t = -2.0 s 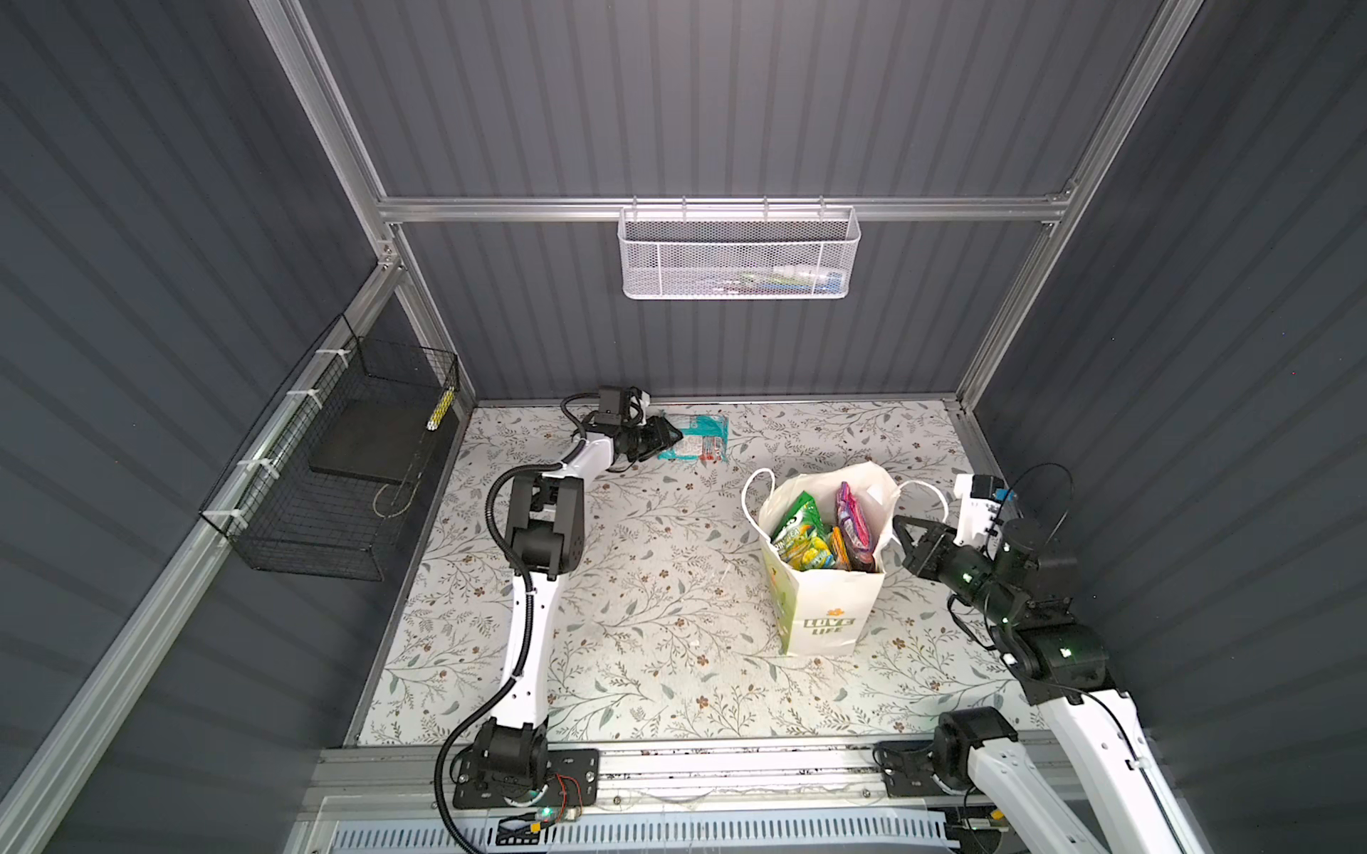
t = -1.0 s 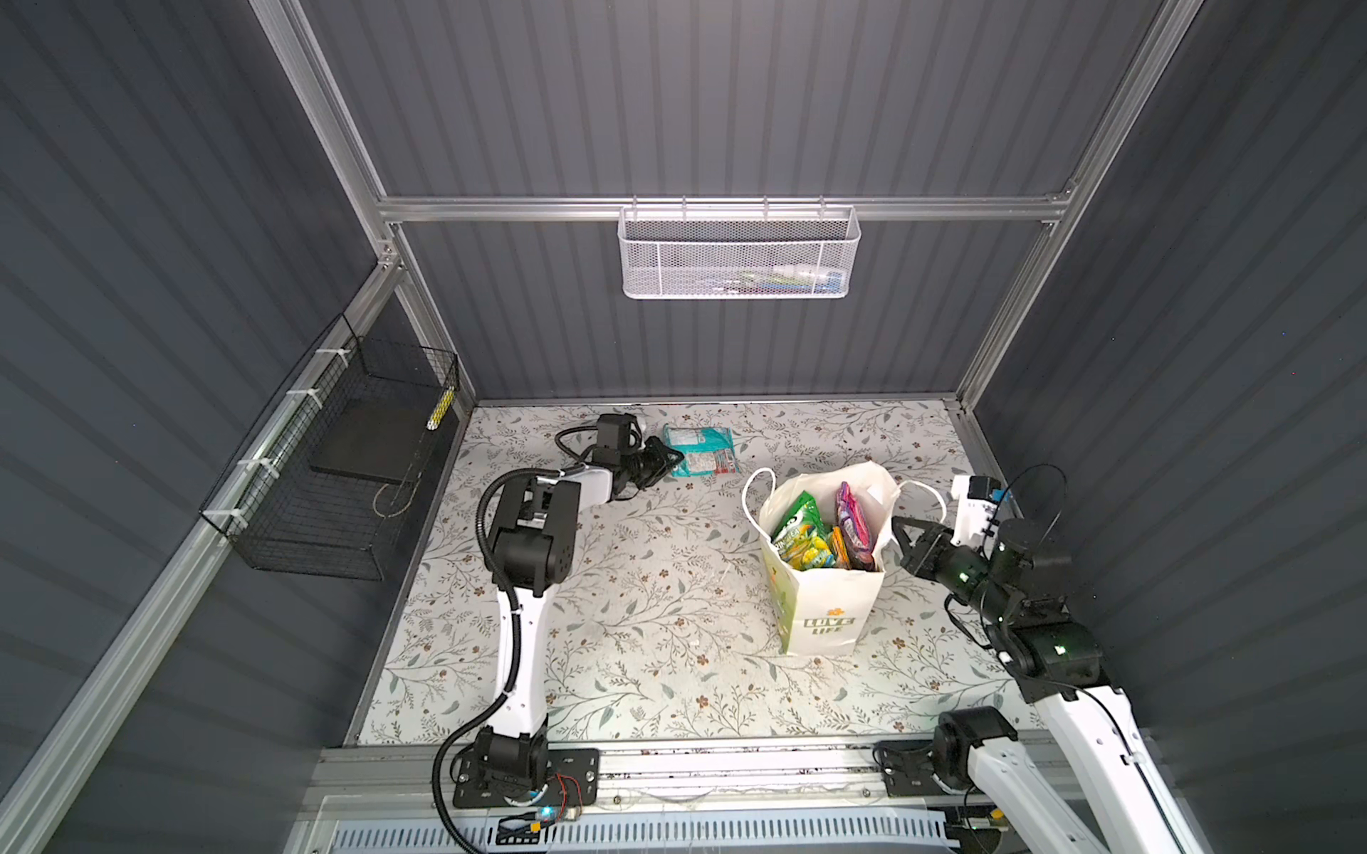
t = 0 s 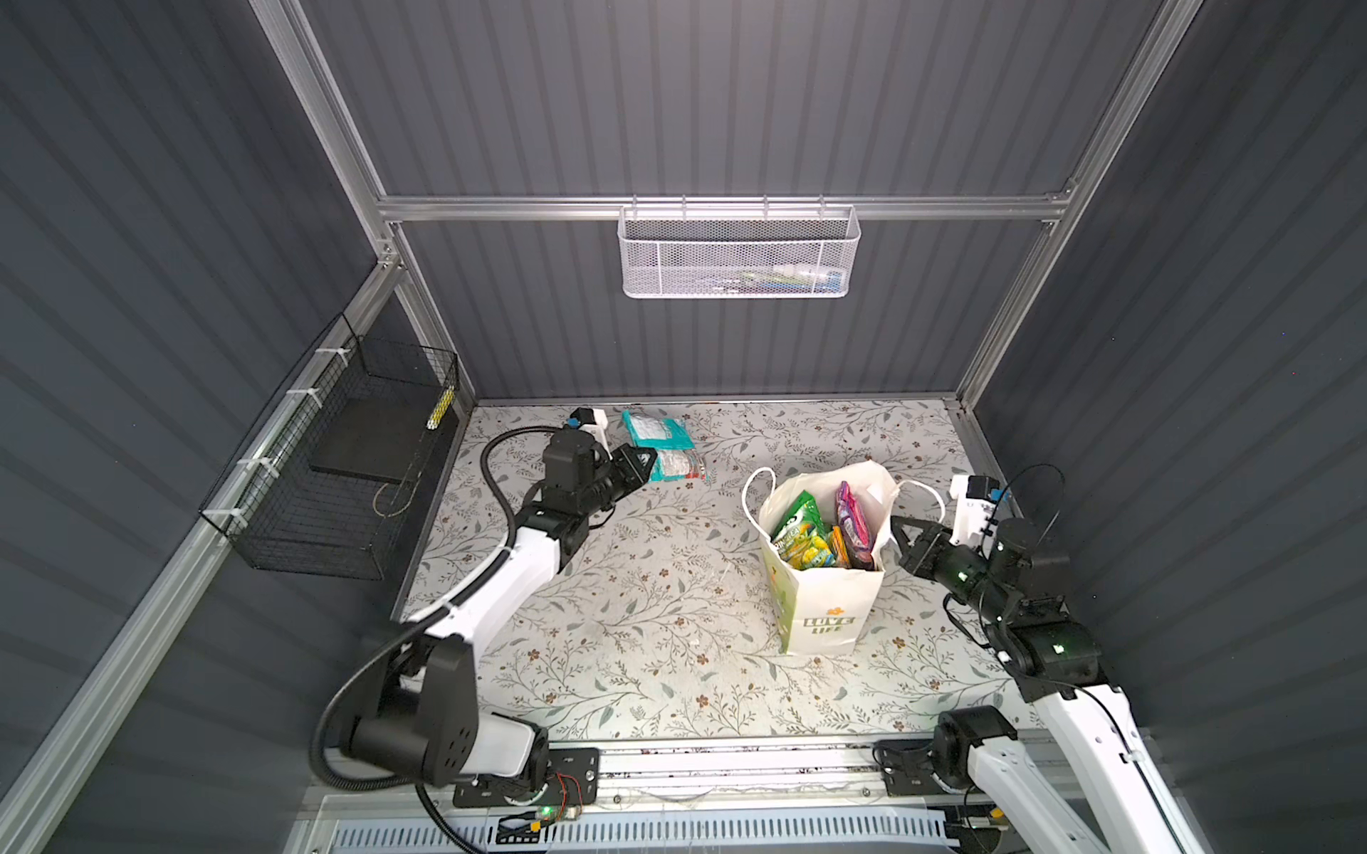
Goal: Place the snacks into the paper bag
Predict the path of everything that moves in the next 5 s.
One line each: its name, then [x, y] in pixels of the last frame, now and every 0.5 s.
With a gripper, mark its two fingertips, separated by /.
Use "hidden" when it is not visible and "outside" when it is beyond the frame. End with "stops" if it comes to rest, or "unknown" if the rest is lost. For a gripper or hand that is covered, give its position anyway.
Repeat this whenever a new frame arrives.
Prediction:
teal and white snack pouch: [662, 446] [628, 447] [660, 437] [750, 451] [854, 487] [840, 515] [850, 527] [849, 536] [836, 542] [818, 549] [815, 547]
robot's left gripper: [649, 453]/[653, 451] [599, 482]/[603, 480] [620, 450]/[623, 450] [772, 473]/[776, 475] [825, 489]/[831, 492] [815, 513]/[821, 516] [824, 530]/[830, 533] [815, 535]/[826, 540] [792, 512]/[826, 528] [822, 498]/[843, 507] [778, 503]/[810, 520]

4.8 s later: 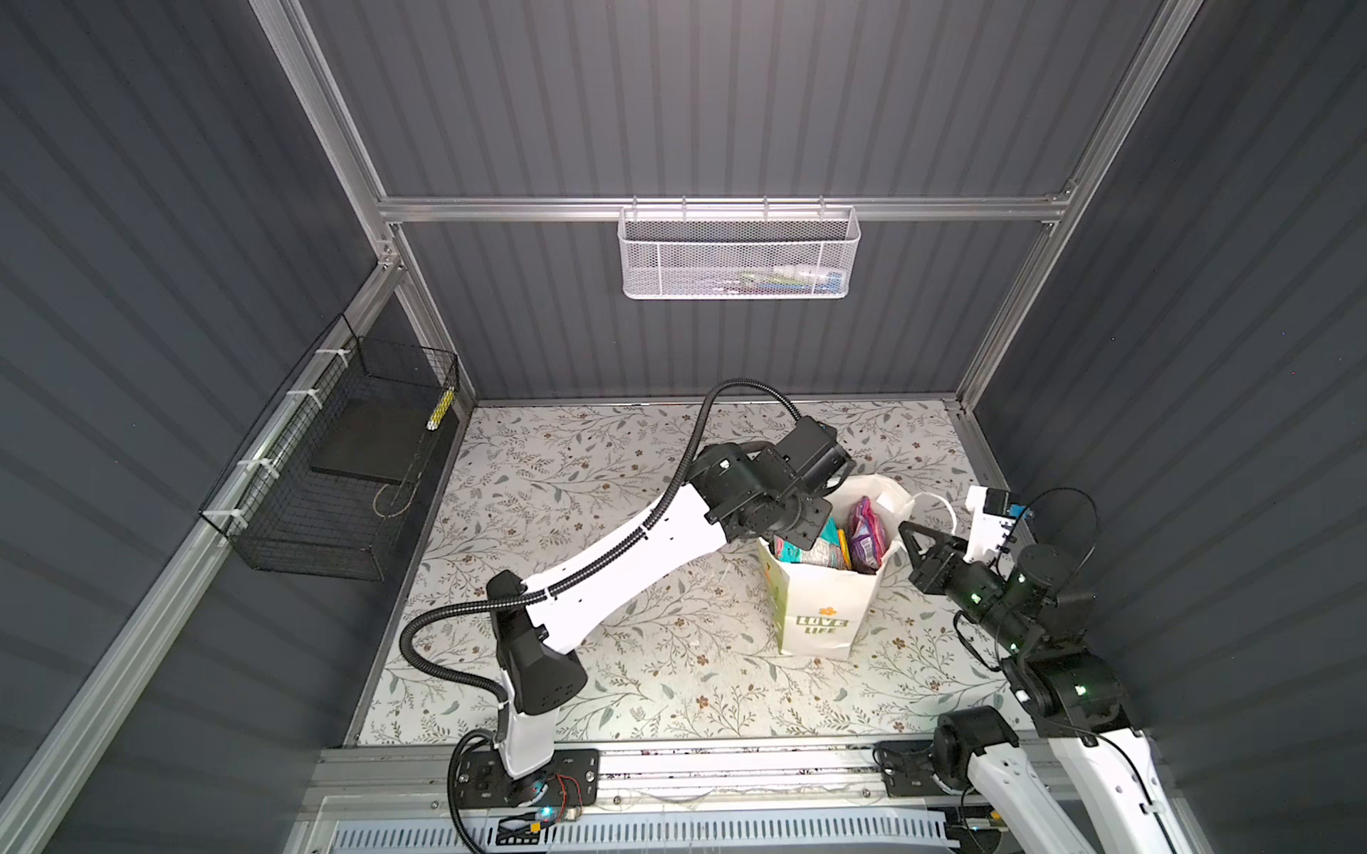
teal and white snack pouch: [814, 549] [817, 543] [835, 553] hidden [827, 545] [827, 538] [824, 530] [810, 492] [773, 493] [735, 511] [742, 515]
white paper bag with handles: [831, 562] [833, 562] [837, 562] [835, 562] [833, 561] [833, 559] [830, 553] [813, 523] [783, 507] [751, 527] [760, 527]
magenta snack packet: [865, 534] [869, 536] [876, 538] [877, 538] [874, 536] [874, 536] [872, 528] [866, 490] [827, 479] [786, 495] [792, 497]
robot's left gripper: [789, 505]/[815, 519] [772, 503]/[799, 517] [823, 533]/[824, 533] [807, 542]/[813, 546] [792, 491]/[849, 521] [706, 475]/[765, 493] [742, 476]/[778, 484] [804, 437]/[804, 437] [719, 448]/[719, 448] [695, 458]/[696, 458] [699, 465]/[699, 465]
robot's right gripper: [902, 523]/[902, 523] [901, 523]/[901, 523] [901, 523]/[901, 523] [901, 524]/[901, 524] [900, 525]/[903, 525] [897, 517]/[933, 522] [906, 517]/[927, 522] [873, 472]/[873, 472] [828, 462]/[828, 462] [809, 466]/[809, 466] [817, 480]/[817, 480]

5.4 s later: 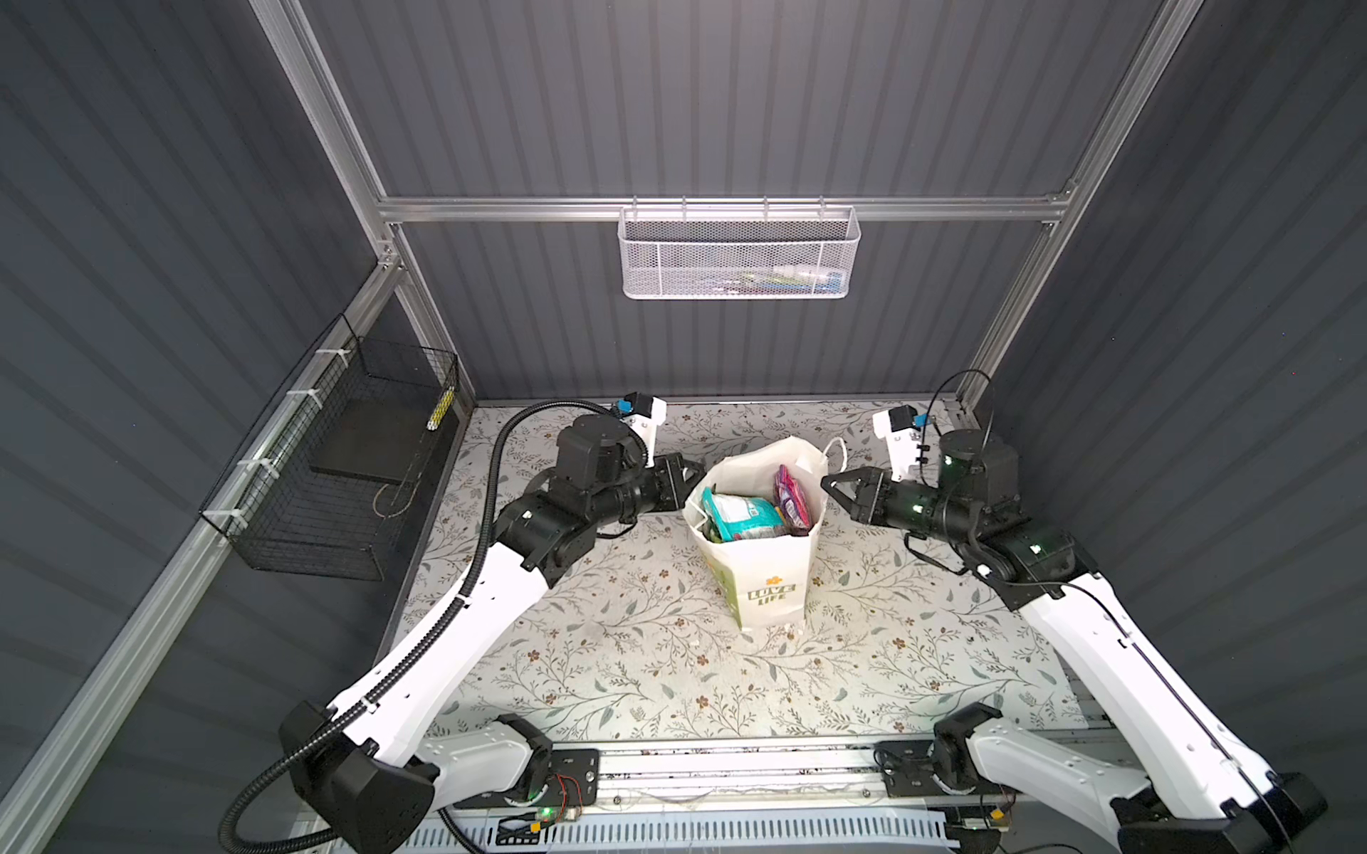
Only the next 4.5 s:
robot's left gripper: [706, 470]/[706, 470] [698, 468]/[728, 465] [637, 451]/[688, 448] [506, 538]/[563, 506] [512, 541]/[565, 521] [521, 541]/[572, 531] [518, 517]/[569, 508] stops
robot's right gripper: [821, 479]/[822, 479] [835, 483]/[858, 491] [890, 472]/[927, 480] [935, 500]/[993, 517] [931, 518]/[989, 539] [923, 522]/[979, 540] [911, 515]/[967, 528] [898, 503]/[951, 511] [892, 501]/[940, 502] [884, 502]/[932, 502]

